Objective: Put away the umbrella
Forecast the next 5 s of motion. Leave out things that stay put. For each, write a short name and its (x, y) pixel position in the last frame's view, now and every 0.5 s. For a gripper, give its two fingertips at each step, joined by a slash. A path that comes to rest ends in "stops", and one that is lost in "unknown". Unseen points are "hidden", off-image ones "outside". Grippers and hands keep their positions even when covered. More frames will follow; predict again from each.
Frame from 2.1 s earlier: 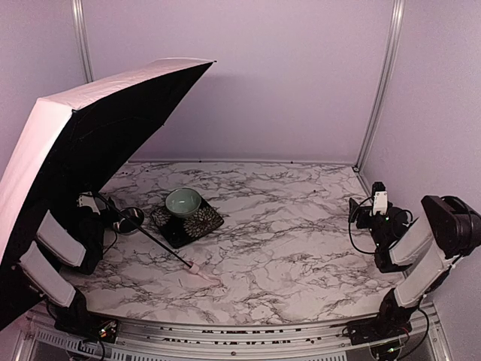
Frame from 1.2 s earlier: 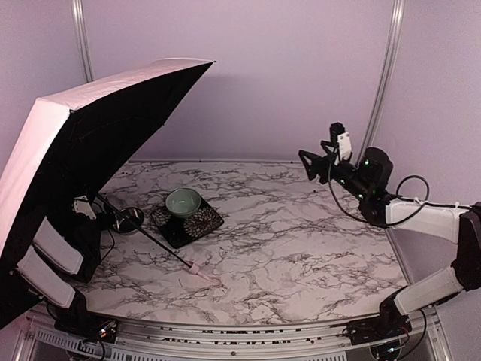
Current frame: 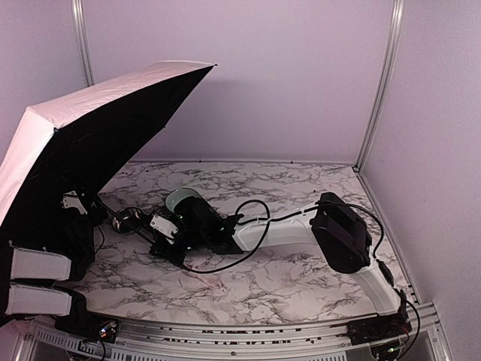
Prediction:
pink and black umbrella: (80, 163) (85, 132) (137, 90) (165, 83) (176, 81) (186, 75) (198, 72) (208, 88) (243, 94) (247, 97) (248, 97)
robot's left gripper: (70, 204)/(97, 194) (85, 198)/(113, 193) (125, 165)/(149, 167) (191, 152)/(209, 154) (213, 154)/(219, 155) (223, 154)/(226, 155) (225, 155)/(226, 155) (230, 173)/(231, 173) (253, 201)/(254, 201) (257, 207)/(258, 207) (258, 210)/(258, 210)
robot's right gripper: (152, 253)/(153, 250) (154, 222)/(155, 221) (195, 176)/(196, 175) (212, 187)/(213, 187) (220, 183)/(221, 183) (221, 183)/(223, 183) (214, 182)/(233, 175) (241, 136)/(260, 124) (243, 110)/(249, 119) (254, 93)/(254, 101) (250, 107)/(249, 117)

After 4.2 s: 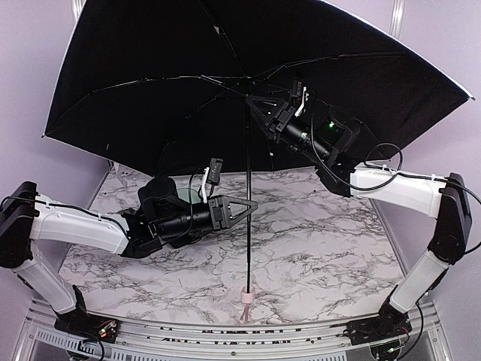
pink and black umbrella: (247, 98) (248, 97) (249, 97) (250, 96) (250, 96) (249, 96) (248, 97) (249, 107) (247, 124) (245, 159) (247, 184)
robot's left gripper: (256, 206)/(256, 206) (257, 208)/(258, 208) (257, 209)/(258, 209) (258, 209)/(258, 209) (258, 209)/(258, 209) (257, 209)/(258, 209) (256, 210)/(257, 210) (250, 204)/(251, 205) (250, 203)/(251, 204) (246, 212)/(247, 213) (243, 217)/(244, 218)
robot's right gripper: (249, 98)/(251, 107) (251, 97)/(250, 107) (250, 106)/(250, 116) (251, 104)/(252, 113) (253, 103)/(253, 109) (253, 101)/(253, 104) (251, 101)/(251, 106) (250, 102)/(250, 103) (253, 102)/(253, 103) (248, 120)/(251, 119) (247, 130)/(249, 129)

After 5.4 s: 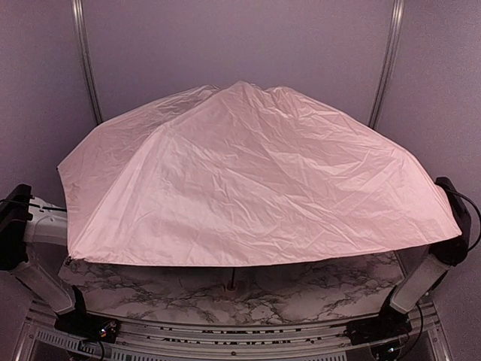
pink and black umbrella: (248, 185) (244, 184) (242, 216) (246, 194) (253, 172) (269, 173) (266, 180) (251, 187) (246, 197) (247, 213) (248, 217)
robot's left gripper: (245, 217)/(246, 218) (242, 213)/(243, 214) (237, 187)/(239, 188) (229, 193)/(231, 195) (233, 212)/(243, 226) (248, 216)/(255, 235) (226, 199)/(237, 221) (237, 181)/(248, 204) (236, 203)/(236, 204) (232, 199)/(232, 200) (232, 207)/(233, 208)
robot's right gripper: (242, 136)/(245, 134) (241, 145)/(244, 143) (230, 183)/(233, 181) (225, 181)/(227, 178) (241, 153)/(245, 152) (255, 151)/(258, 149) (278, 124)/(279, 122) (244, 126)/(244, 124) (247, 127)/(248, 126) (232, 154)/(235, 152) (234, 165)/(236, 162)

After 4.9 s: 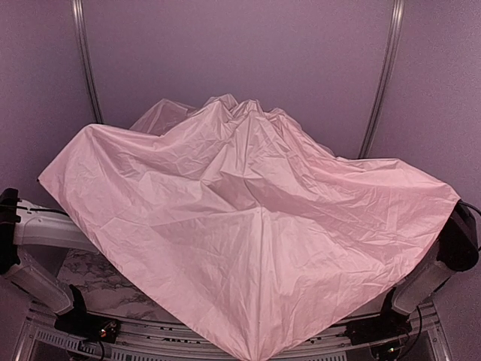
pink and black umbrella: (248, 218) (250, 208) (253, 198) (255, 188) (235, 174) (239, 185) (250, 193) (244, 192) (246, 186) (289, 157) (339, 125)
robot's left gripper: (232, 206)/(233, 207) (238, 212)/(238, 213) (243, 213)/(243, 213) (244, 214)/(244, 214) (227, 159)/(228, 159) (238, 187)/(238, 187) (256, 199)/(257, 199) (258, 201)/(258, 202) (258, 204)/(258, 205) (261, 223)/(266, 233) (235, 229)/(240, 244)
robot's right gripper: (233, 163)/(236, 161) (236, 171)/(239, 168) (238, 175)/(241, 173) (239, 178)/(242, 176) (235, 229)/(236, 228) (258, 179)/(262, 177) (249, 190)/(260, 179) (238, 192)/(247, 182) (241, 191)/(245, 188) (291, 159)/(295, 157) (331, 131)/(337, 128)

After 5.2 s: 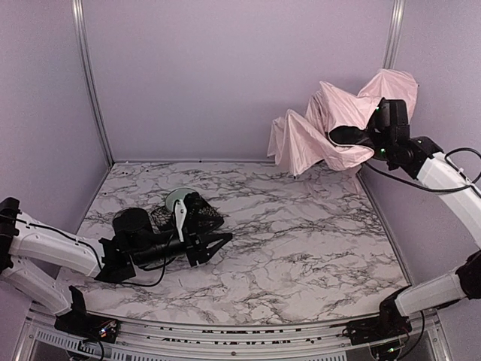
pink and black umbrella: (340, 128) (271, 210) (254, 246) (254, 247) (256, 247) (257, 245) (251, 250) (245, 267) stops
robot's left gripper: (222, 220)/(231, 235) (207, 212)/(220, 226) (206, 218)/(220, 234) (215, 218)/(227, 234) (245, 240)/(253, 255) (259, 251)/(266, 271) (256, 248)/(262, 276) (213, 237)/(222, 265) (227, 235)/(240, 256) (223, 216)/(237, 241) (236, 204)/(250, 210)
robot's right gripper: (333, 140)/(339, 136) (292, 223)/(292, 216) (270, 263)/(270, 230) (272, 223)/(283, 183) (254, 200)/(268, 189) (236, 198)/(236, 198) (239, 173)/(239, 173) (250, 277)/(250, 277) (250, 297)/(250, 293) (262, 255)/(264, 241) (257, 233)/(260, 231)

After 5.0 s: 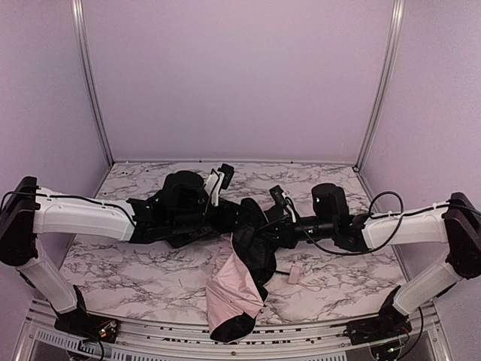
pink and black umbrella: (245, 269) (243, 274) (243, 275) (249, 268) (248, 269) (244, 284) (243, 287) (243, 287) (241, 285) (260, 201) (319, 122)
robot's left gripper: (237, 207)/(249, 211) (260, 224)/(260, 224) (258, 245)/(258, 245) (258, 288)/(258, 288) (249, 297)/(249, 317) (212, 245)/(223, 269) (216, 244)/(230, 261) (219, 223)/(234, 236) (208, 224)/(224, 238) (196, 212)/(211, 225) (198, 217)/(212, 230)
robot's right gripper: (257, 233)/(259, 232) (244, 242)/(244, 242) (241, 230)/(243, 230) (283, 211)/(289, 210) (250, 244)/(256, 237) (243, 303)/(245, 297) (247, 297)/(251, 284) (269, 297)/(272, 277) (267, 285)/(267, 282) (292, 206)/(292, 205) (323, 155)/(324, 154)

